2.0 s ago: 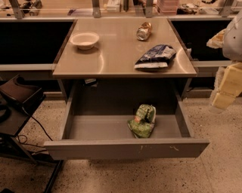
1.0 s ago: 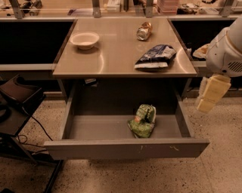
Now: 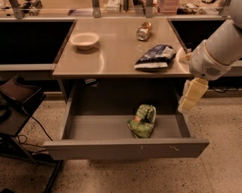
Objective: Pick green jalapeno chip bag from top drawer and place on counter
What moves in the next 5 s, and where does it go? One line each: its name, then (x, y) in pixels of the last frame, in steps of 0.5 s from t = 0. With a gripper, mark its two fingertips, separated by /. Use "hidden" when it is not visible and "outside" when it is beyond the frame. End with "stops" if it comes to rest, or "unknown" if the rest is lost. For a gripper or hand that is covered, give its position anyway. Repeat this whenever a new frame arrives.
robot gripper: (182, 111)/(180, 61) (166, 124)/(164, 77) (149, 133)/(148, 89) (148, 134)/(150, 90) (143, 136)/(157, 93) (140, 136)/(158, 96) (144, 121)/(169, 95) (144, 119)/(169, 95) (141, 118)/(166, 96) (137, 116)/(161, 97) (135, 116)/(159, 100)

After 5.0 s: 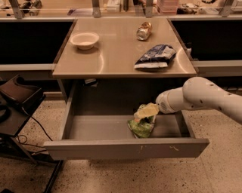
green jalapeno chip bag: (143, 121) (143, 121) (143, 121) (143, 121) (146, 119) (156, 112) (173, 98) (181, 82) (178, 65) (155, 35) (130, 11)
robot gripper: (135, 116)/(159, 100) (135, 122)/(157, 106) (135, 126)/(155, 109) (137, 122)/(147, 115) (143, 117)/(147, 113) (153, 110)/(157, 106) (169, 96)/(174, 92) (177, 80)/(181, 75) (174, 63)/(178, 58) (151, 32)/(155, 27) (127, 4)/(131, 0)

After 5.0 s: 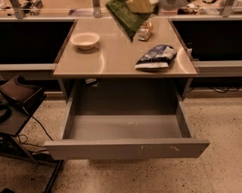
green jalapeno chip bag: (130, 11) (132, 5) (134, 12) (137, 25) (137, 28) (135, 28) (133, 27) (122, 27) (121, 28) (123, 33) (126, 38)
robot gripper: (127, 4)/(131, 0) (129, 1)/(133, 0) (131, 9)/(136, 8) (134, 24)/(139, 21) (134, 28)/(138, 24) (132, 27)/(137, 23) (130, 26)/(135, 22) (120, 26)/(125, 23) (119, 28)/(123, 24) (120, 32)/(125, 29) (123, 37)/(128, 34)

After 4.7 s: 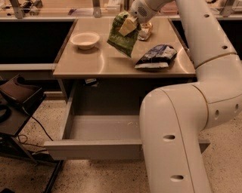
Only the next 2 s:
green jalapeno chip bag: (124, 34) (127, 40) (128, 42) (130, 44) (134, 47)
robot gripper: (121, 34)/(126, 30) (124, 39)/(129, 36) (126, 41)/(130, 38) (125, 43)/(135, 38) (121, 47)/(150, 38)

